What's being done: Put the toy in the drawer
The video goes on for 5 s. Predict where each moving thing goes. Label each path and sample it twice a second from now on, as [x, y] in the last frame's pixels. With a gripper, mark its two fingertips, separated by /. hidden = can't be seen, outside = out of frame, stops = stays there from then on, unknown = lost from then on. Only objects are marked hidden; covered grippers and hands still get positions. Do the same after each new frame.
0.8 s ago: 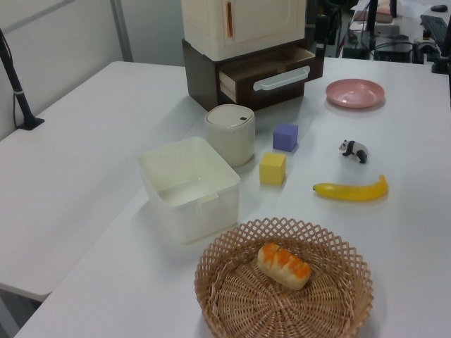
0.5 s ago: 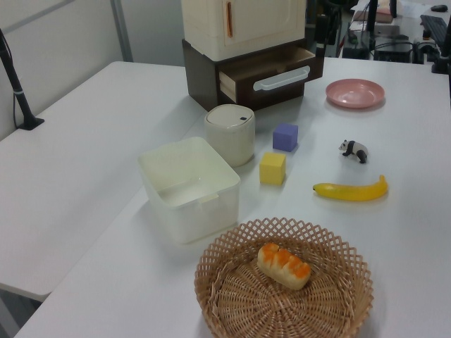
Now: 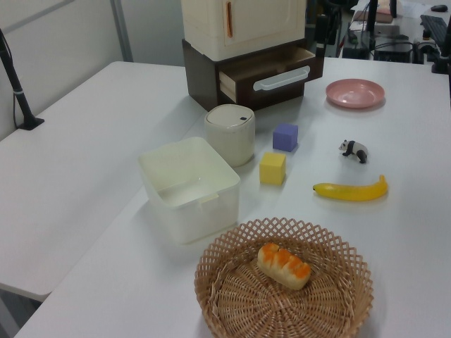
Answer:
black robot gripper: [320, 56]/[331, 44] [320, 56]/[331, 44] [320, 56]/[331, 44] [319, 58]/[331, 46] [318, 64]/[329, 50] [317, 66]/[328, 51] [317, 67]/[328, 52] [317, 67]/[328, 52] [323, 77]/[332, 62] [339, 112]/[346, 95] [349, 141]/[355, 125]

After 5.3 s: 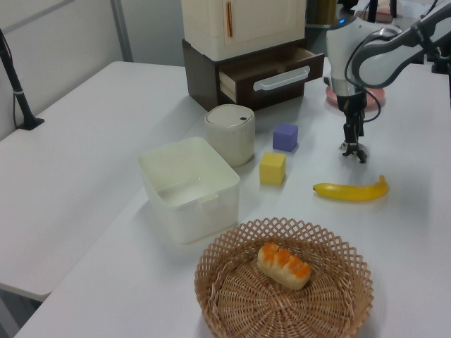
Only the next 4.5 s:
toy panda: [354, 151] [351, 144] [329, 118] [284, 69] [266, 56] [266, 64] [263, 71] stops
black robot gripper: [353, 151]/[359, 136] [350, 145]/[354, 138] [329, 118]/[332, 112] [284, 70]/[287, 64] [265, 58]/[268, 53] [264, 66]/[267, 60] [260, 69]/[267, 57] [267, 54]/[276, 39] [298, 63]/[310, 50] [311, 77]/[322, 61]

